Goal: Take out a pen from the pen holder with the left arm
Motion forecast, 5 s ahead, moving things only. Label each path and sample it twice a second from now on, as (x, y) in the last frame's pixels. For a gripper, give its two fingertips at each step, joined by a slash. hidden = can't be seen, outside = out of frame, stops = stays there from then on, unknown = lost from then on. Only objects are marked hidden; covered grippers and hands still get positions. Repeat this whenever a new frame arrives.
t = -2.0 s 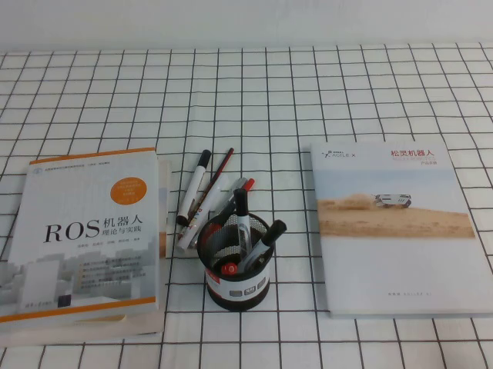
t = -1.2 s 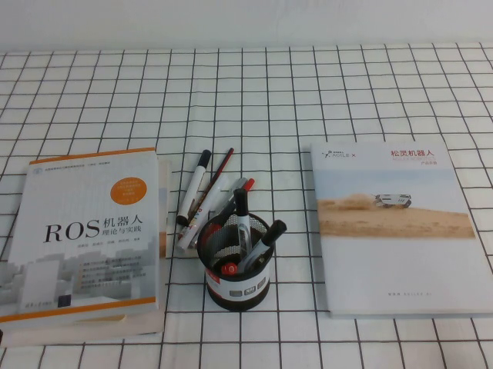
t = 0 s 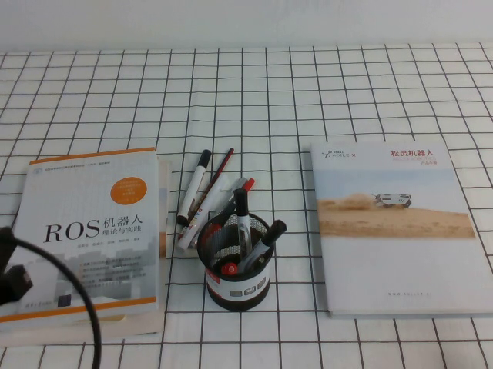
black robot gripper: (11, 231)/(14, 237) (131, 195)/(134, 202) (240, 249)/(245, 256) (230, 254)/(235, 261) (223, 261)/(245, 277) (219, 253)/(266, 283) (217, 241)/(260, 275) (224, 239)/(261, 269) (230, 236)/(263, 263) (235, 234)/(262, 257) (238, 234)/(255, 251)

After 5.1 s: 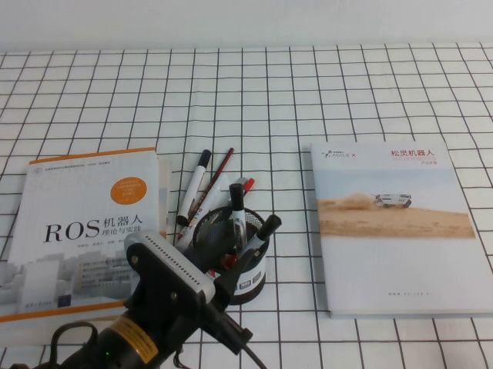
red retractable pen: (230, 264) (224, 250) (217, 236) (209, 224) (200, 213) (192, 201) (209, 196) (213, 207) (212, 213) stops
black mesh pen holder: (231, 255) (240, 257) (249, 260) stops
black-capped white marker: (240, 223) (254, 229) (268, 235) (274, 238) stops
black-capped white marker: (252, 246) (257, 253) (262, 261) stops
gray pen: (218, 211) (218, 211) (218, 211) (218, 211) (218, 211) (218, 211) (218, 211) (212, 212) (207, 212) stops
black pen with red ends: (226, 213) (226, 213) (226, 213) (226, 213) (226, 213) (226, 213) (228, 213) (229, 214) (232, 215) (238, 217) (240, 218)
black robot gripper: (238, 234)/(253, 250) (227, 223)/(243, 236) (216, 212)/(232, 223) (208, 198)/(224, 207) (203, 181)/(218, 188) (197, 164)/(212, 170) (217, 158)/(232, 166) (228, 171)/(243, 180) (228, 156)/(243, 163) (223, 116)/(240, 122) (180, 130)/(188, 136)

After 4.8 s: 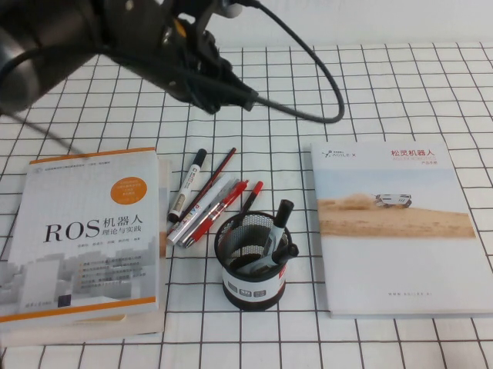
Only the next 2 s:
black robot gripper: (202, 108)/(213, 113) (146, 165)/(150, 171) (123, 207)/(127, 214) outside outside

